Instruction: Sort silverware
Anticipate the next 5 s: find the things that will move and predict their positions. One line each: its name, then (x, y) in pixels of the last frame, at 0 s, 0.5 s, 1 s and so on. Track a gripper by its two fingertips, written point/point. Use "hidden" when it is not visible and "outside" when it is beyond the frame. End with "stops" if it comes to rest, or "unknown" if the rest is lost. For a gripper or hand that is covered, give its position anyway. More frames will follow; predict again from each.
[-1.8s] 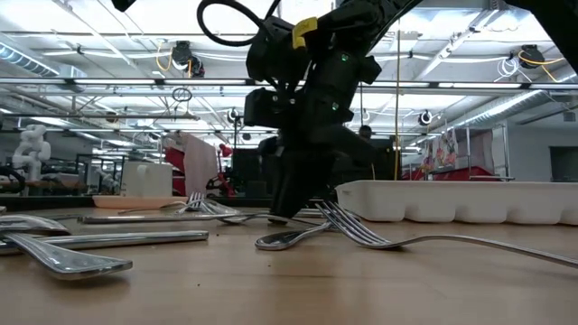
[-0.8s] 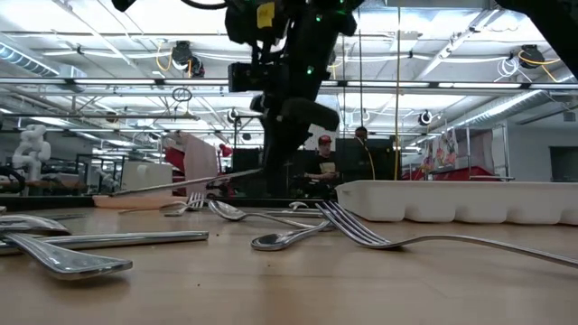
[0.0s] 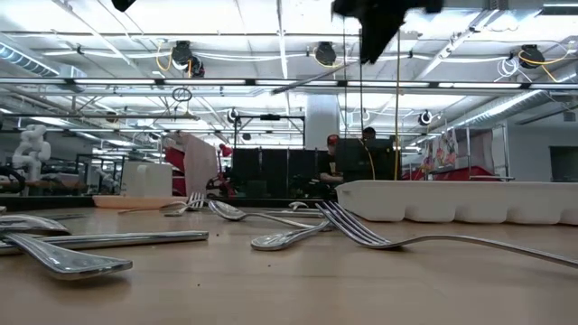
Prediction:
silver table knife: (321, 76) (374, 63) (427, 123) (420, 155) (413, 173) (403, 183) hidden hidden hidden hidden hidden
robot's left gripper: outside (165, 1)/outside (172, 13)/(172, 9) (181, 25)/(181, 22) (181, 26)/(181, 23) (181, 26)/(182, 23) (182, 28)/(182, 25) (185, 28)/(185, 25) (217, 90)/(220, 88) (195, 145)/(198, 145) (186, 175)/(200, 174)
robot's right gripper: (369, 63)/(369, 63) (406, 44)/(405, 43) (427, 92)/(427, 92) (405, 113)/(404, 113) (403, 137)/(402, 137) (398, 172)/(398, 172) (387, 181)/(387, 181) (392, 176)/(379, 171) (377, 86)/(376, 81) (415, 71)/(415, 68) (418, 72)/(417, 70)

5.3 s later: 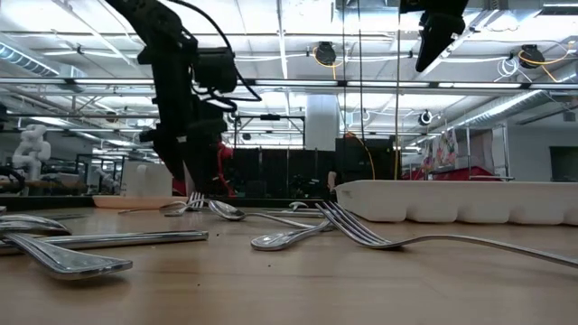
silver fork: (165, 207) (165, 207) (178, 204) (184, 190) (258, 102) (313, 43) (319, 36) (319, 14) hidden hidden hidden
robot's left gripper: (180, 183)/(196, 183) (186, 207)/(200, 209) (196, 205)/(197, 206) (191, 194)/(192, 194) (284, 90)/(285, 88) (318, 38)/(318, 36) (324, 46)/(324, 44) outside outside outside outside
robot's right gripper: (418, 72)/(417, 70) (418, 72)/(417, 70) (422, 74)/(422, 72) (422, 74)/(421, 72) (419, 73)/(419, 73) (419, 72)/(419, 73) (343, 36)/(344, 46) outside/(331, 11) outside/(327, 5) outside outside

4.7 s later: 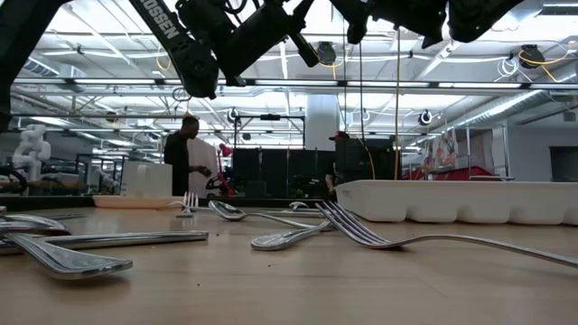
silver fork: hidden hidden hidden (306, 3) (327, 22) (364, 113) (368, 155) (368, 165) (368, 175) (368, 183) hidden
robot's left gripper: outside outside outside outside (320, 27)/outside (310, 29)/(296, 1) (264, 57)/(259, 31) (241, 86)/(242, 62) (239, 92)/(242, 68) (239, 92)/(242, 68) (238, 100)/(242, 76)
robot's right gripper: outside outside outside outside outside (345, 108)/(345, 108) (359, 144)/(359, 144) (352, 162)/(352, 162) (356, 177)/(356, 177) (355, 175)/(359, 183) (355, 172)/(361, 181)

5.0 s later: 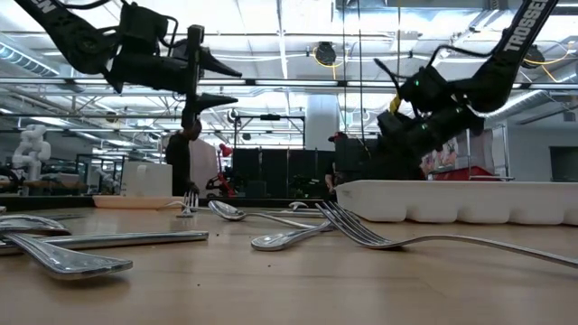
silver fork: (452, 238) (452, 238) (452, 238) (452, 238) (452, 238) (452, 238) (457, 237) (437, 178) (387, 140) (361, 120) (378, 112)
robot's left gripper: (238, 100)/(242, 76) (198, 166)/(212, 147) (133, 157)/(139, 128) (86, 141)/(88, 109) (96, 104)/(92, 67) (96, 102)/(89, 65) (98, 102)/(89, 66) (102, 102)/(92, 68) stops
robot's right gripper: (355, 172)/(361, 181) (358, 121)/(363, 128) (379, 119)/(380, 126) (381, 156)/(380, 164) (410, 170)/(405, 182) (429, 185)/(427, 195) (446, 270)/(448, 267) (444, 210)/(444, 211) (352, 108)/(352, 108) (330, 135)/(330, 135) (337, 115)/(337, 115)

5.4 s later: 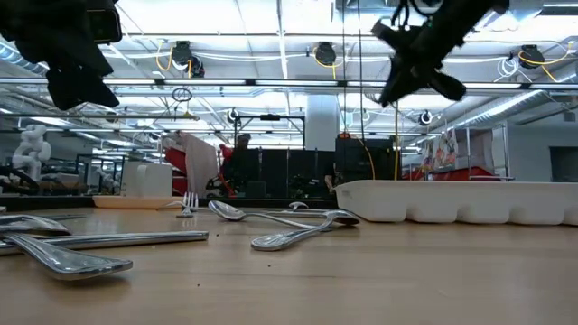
silver fork: (392, 107) (367, 155) (363, 175) (360, 186) hidden hidden hidden hidden hidden hidden hidden
robot's left gripper: (116, 104)/(109, 74) (122, 104)/(117, 76) (123, 104)/(120, 77) (125, 104)/(122, 77) (124, 105)/(123, 77) (133, 105)/(135, 80) (133, 121)/(106, 98) (34, 78)/outside (34, 199)/outside outside outside
robot's right gripper: (379, 105)/(379, 105) (359, 154)/(359, 154) (362, 188)/(362, 188) (360, 200)/(364, 201) (352, 184)/(370, 191) (356, 93)/(369, 108) (419, 64)/(426, 83) (431, 73)/(436, 91) stops

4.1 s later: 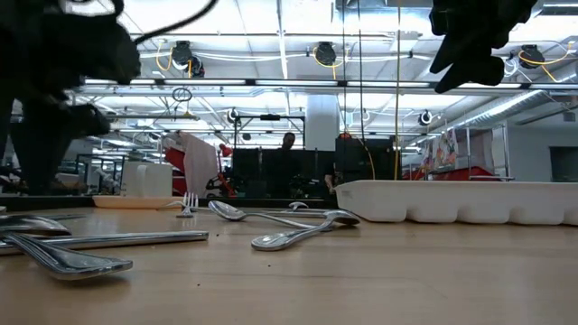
silver spoon: (43, 253) (43, 253) (43, 253) (43, 253) (70, 246) (98, 240) (87, 210) (86, 204) (91, 216) stops
silver utensil with rounded handle: (25, 225) (25, 225) (25, 225) (25, 225) (32, 225) (38, 225) (22, 214) (19, 211) (29, 215) stops
robot's left gripper: (39, 187)/outside outside outside outside outside outside outside outside (1, 181)/(1, 181) outside outside/(8, 159)

